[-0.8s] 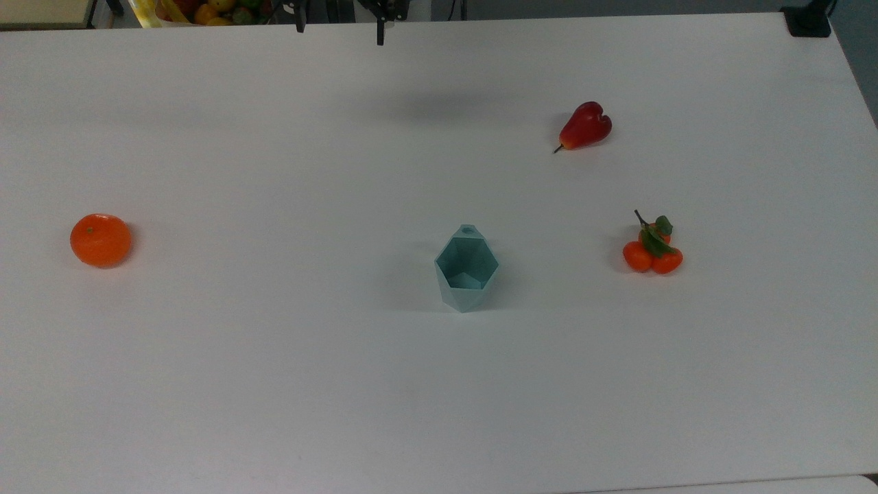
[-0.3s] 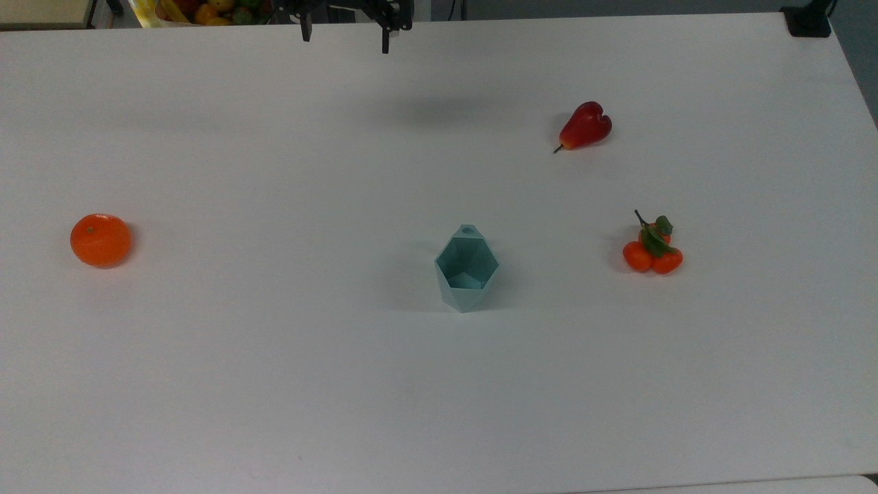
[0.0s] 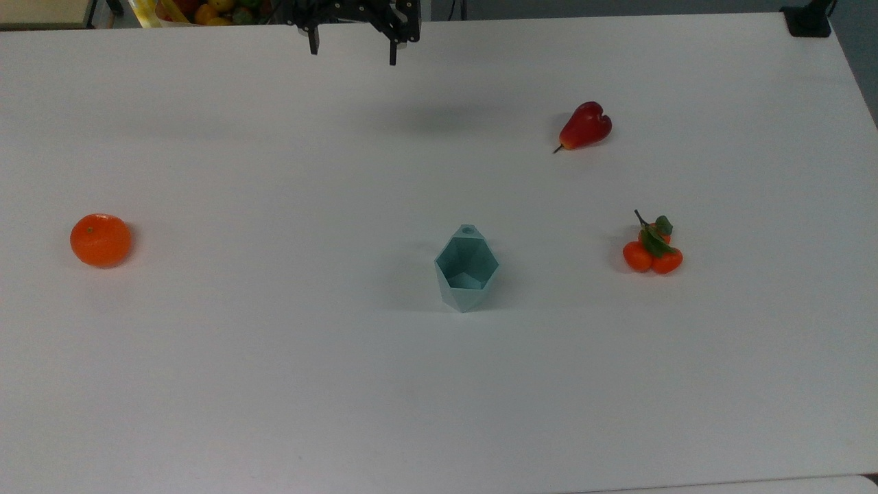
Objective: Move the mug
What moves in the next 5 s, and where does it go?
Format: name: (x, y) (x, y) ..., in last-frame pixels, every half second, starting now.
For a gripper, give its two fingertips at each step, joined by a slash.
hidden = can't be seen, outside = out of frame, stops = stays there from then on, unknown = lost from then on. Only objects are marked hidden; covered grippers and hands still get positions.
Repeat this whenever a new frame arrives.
teal hexagonal mug: (466, 270) (466, 270) (466, 270) (466, 271) (463, 274) (412, 248) (357, 205) (343, 163) stops
gripper: (320, 53)/(391, 62) (393, 120)/(462, 123) (427, 196)/(492, 198) (437, 239)/(488, 242) (455, 245)/(471, 247) (419, 242)/(436, 244) (353, 175)/(368, 179) (347, 138)/(362, 142) (328, 115)/(383, 131) (324, 90)/(391, 101) (319, 31)/(393, 43)

